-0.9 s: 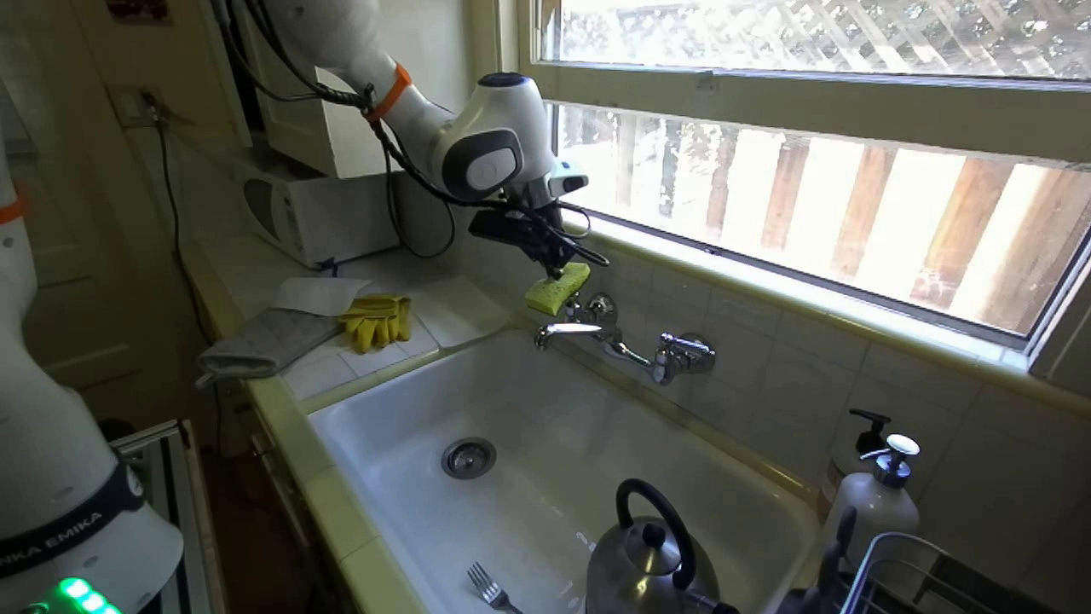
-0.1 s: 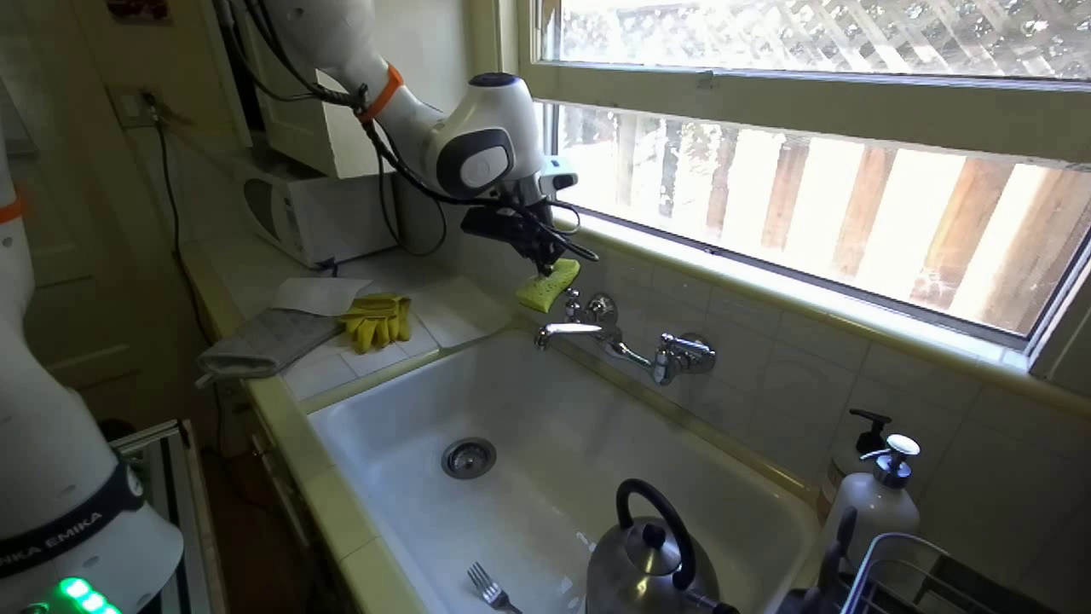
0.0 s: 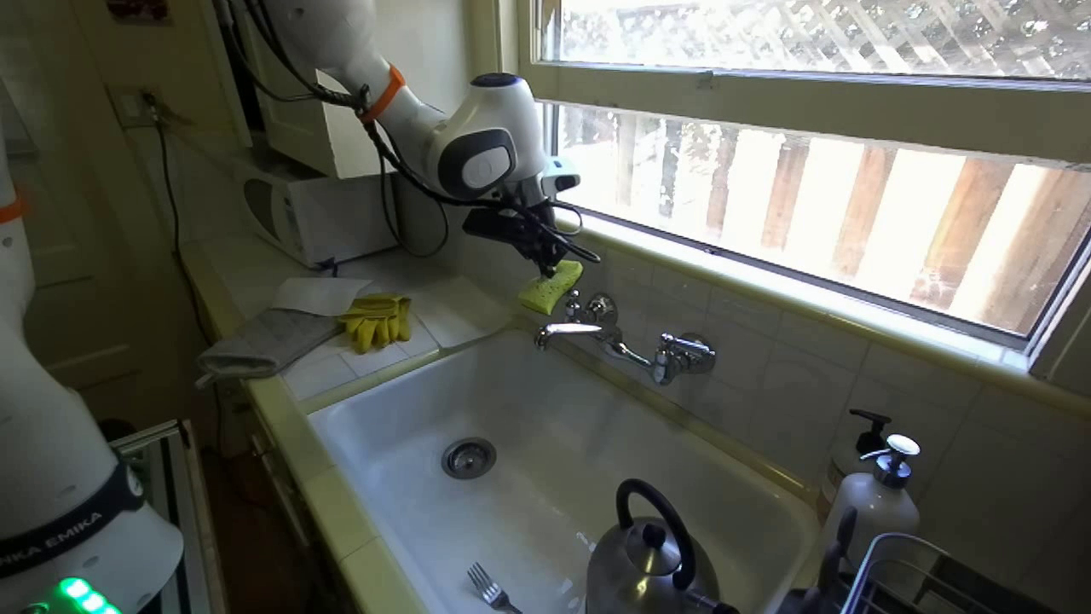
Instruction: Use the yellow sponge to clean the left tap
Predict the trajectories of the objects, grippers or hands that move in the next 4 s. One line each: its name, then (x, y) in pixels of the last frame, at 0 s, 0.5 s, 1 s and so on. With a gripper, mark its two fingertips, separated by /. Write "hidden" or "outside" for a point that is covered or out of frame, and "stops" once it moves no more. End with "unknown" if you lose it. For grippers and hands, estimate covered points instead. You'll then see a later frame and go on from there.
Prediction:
yellow sponge: (551, 287) (545, 294) (540, 302) (534, 311) (522, 346) (509, 382) (497, 461) stops
gripper: (549, 277)/(547, 277) (562, 291)/(561, 290) (564, 294)/(563, 294) (534, 295)/(533, 295) (514, 303)/(513, 303) (505, 317)/(504, 317) (513, 329)/(495, 324) (529, 324)/(486, 314) (529, 319)/(485, 307)

